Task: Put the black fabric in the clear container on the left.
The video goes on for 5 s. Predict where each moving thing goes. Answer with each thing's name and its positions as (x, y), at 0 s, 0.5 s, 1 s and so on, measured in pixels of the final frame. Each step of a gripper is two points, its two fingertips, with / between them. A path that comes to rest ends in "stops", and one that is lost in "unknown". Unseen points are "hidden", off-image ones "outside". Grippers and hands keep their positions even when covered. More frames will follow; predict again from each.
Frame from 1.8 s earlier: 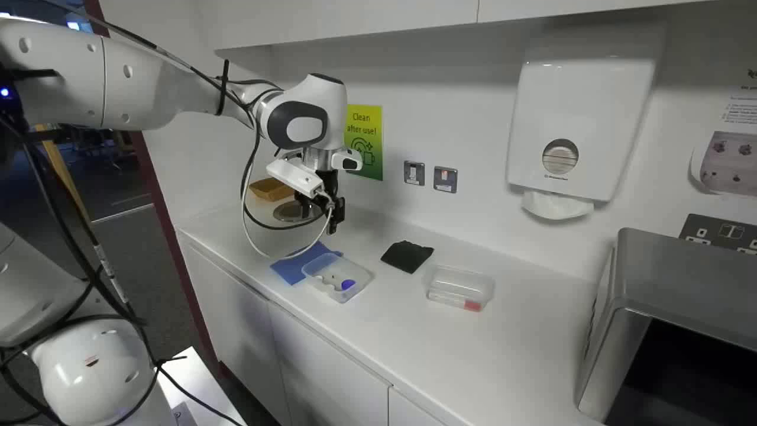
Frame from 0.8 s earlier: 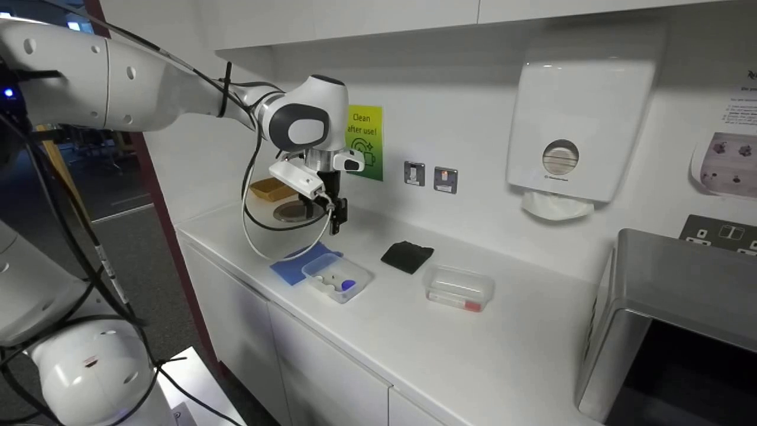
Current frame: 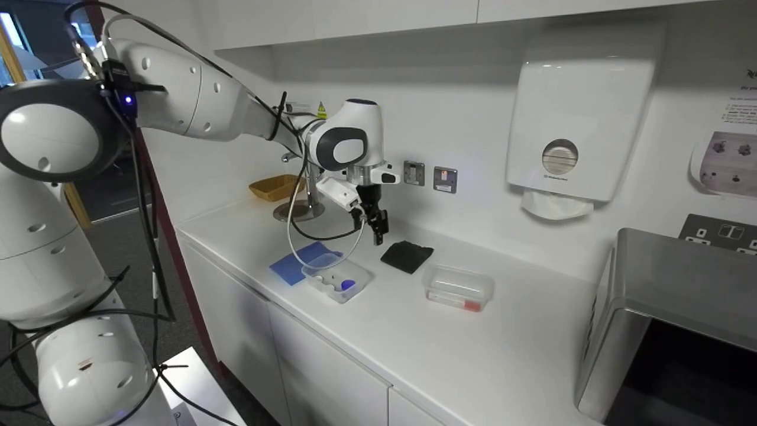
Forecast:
gripper: (378, 245)/(359, 231) (409, 223)/(388, 222) (410, 219)/(390, 223) (411, 219)/(390, 222) (411, 219)/(390, 222) (409, 232)/(388, 235) (410, 230)/(390, 235) (409, 230)/(390, 236) stops

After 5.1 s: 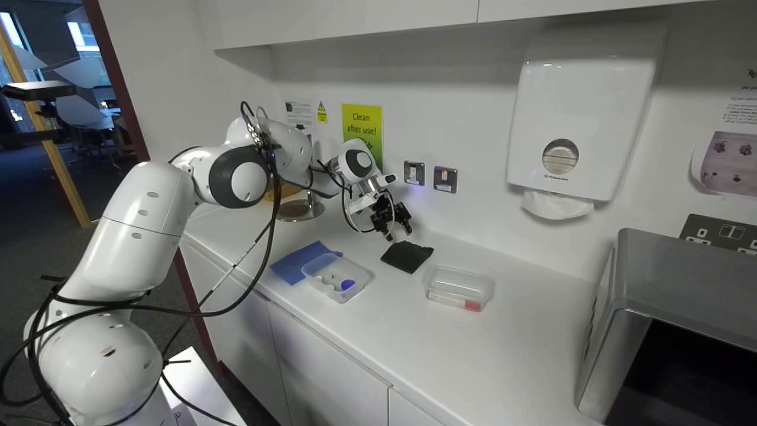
black fabric: (407, 256) (407, 256) (407, 256) (409, 257) (411, 258) (417, 259) (422, 259) (423, 258) (413, 245) (385, 224) (358, 226)
gripper: (409, 234)/(391, 240) (408, 236)/(390, 242) (410, 240)/(392, 246) (413, 241)/(395, 247) (413, 246)/(395, 252) (416, 246)/(397, 252) (415, 251)/(406, 254) (411, 253)/(411, 253) (408, 240)/(407, 240) (377, 210)/(377, 210) (353, 210)/(352, 210)

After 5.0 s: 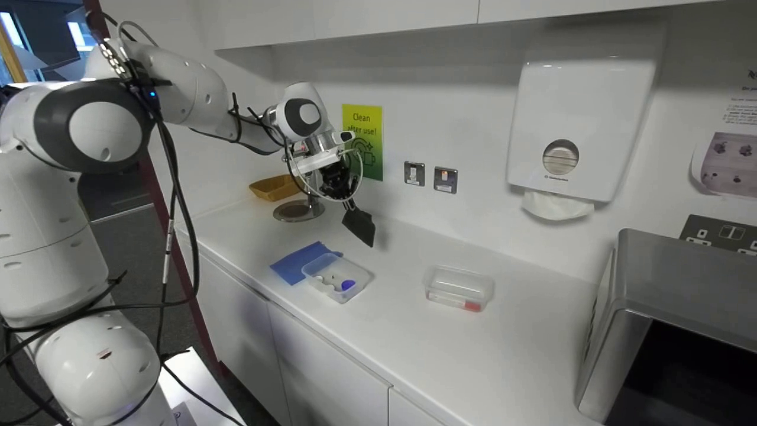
black fabric: (358, 226) (346, 227) (331, 246) (328, 252) (324, 258) (322, 264) (325, 269) (326, 268) (330, 254) (330, 244) (333, 245)
gripper: (353, 210)/(352, 210) (340, 209)/(339, 209) (329, 227)/(328, 227) (328, 235)/(327, 235) (322, 237)/(321, 237) (324, 243)/(323, 243) (326, 248)/(325, 248) (329, 249)/(328, 249) (333, 236)/(332, 236) (333, 231)/(332, 231) (341, 237)/(340, 237)

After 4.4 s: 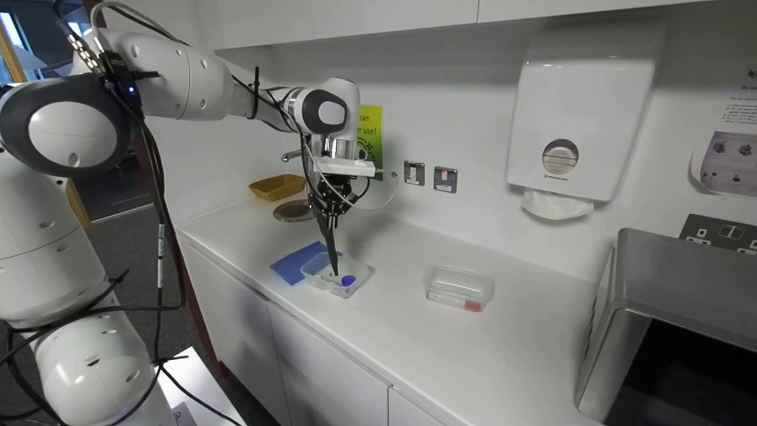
black fabric: (329, 244) (332, 245) (336, 246) (337, 246) (336, 244) (335, 244) (333, 247) (331, 251) (329, 255) stops
gripper: (333, 230)/(332, 230) (339, 236)/(338, 236) (346, 238)/(345, 238) (345, 235)/(344, 235) (343, 233)/(342, 233) (343, 233)/(342, 234) (338, 235)/(337, 235) (336, 238)/(336, 238) (336, 245)/(335, 245) (336, 252)/(335, 252) (337, 254)/(336, 254)

